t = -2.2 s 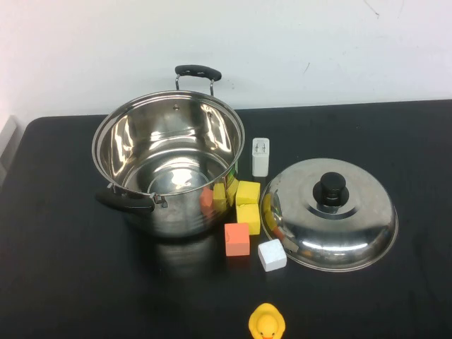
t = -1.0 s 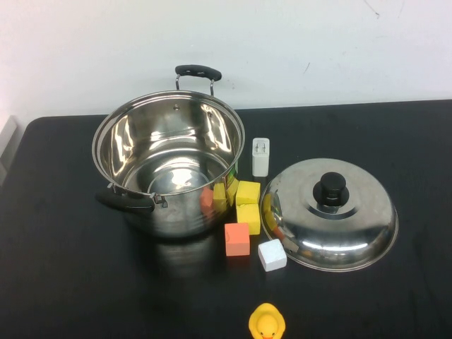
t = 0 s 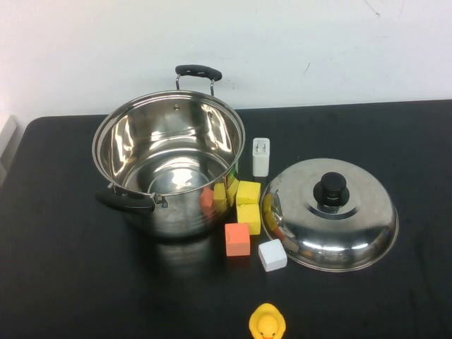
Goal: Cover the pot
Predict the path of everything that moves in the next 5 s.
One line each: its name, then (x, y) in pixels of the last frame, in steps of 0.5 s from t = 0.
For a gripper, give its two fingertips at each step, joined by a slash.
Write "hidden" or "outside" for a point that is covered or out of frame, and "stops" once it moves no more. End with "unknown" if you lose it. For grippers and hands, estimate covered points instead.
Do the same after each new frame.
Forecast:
steel pot lid with black knob: (329, 214) (329, 214) (329, 214) (334, 209) (358, 185) (382, 162) (306, 123) (223, 106) (170, 126) (174, 133) (175, 136)
robot's right gripper: outside outside (364, 152)/(396, 140) (320, 175)/(346, 161) (317, 199)/(333, 188) (355, 149)/(375, 136) (342, 45)/(363, 32) (178, 77)/(195, 62) (150, 95)/(166, 84) (156, 104)/(172, 93) (152, 112)/(167, 100)

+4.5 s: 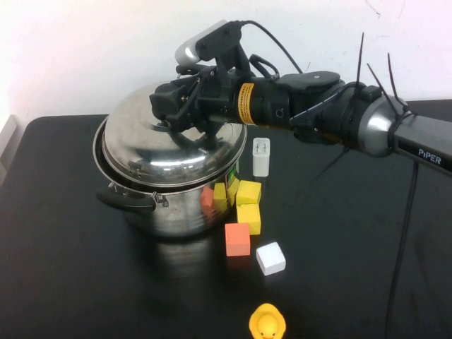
steel pot lid with black knob: (174, 133) (175, 136) (175, 138) (174, 139) (172, 140) (169, 140) stops
robot's right gripper: (156, 104)/(172, 93) (152, 112)/(167, 100) (152, 113)/(167, 100) (150, 113)/(165, 101) (149, 114)/(164, 102) (148, 112)/(163, 100) (137, 99)/(163, 77) (156, 26)/(157, 25) (391, 101)/(392, 100) outside outside

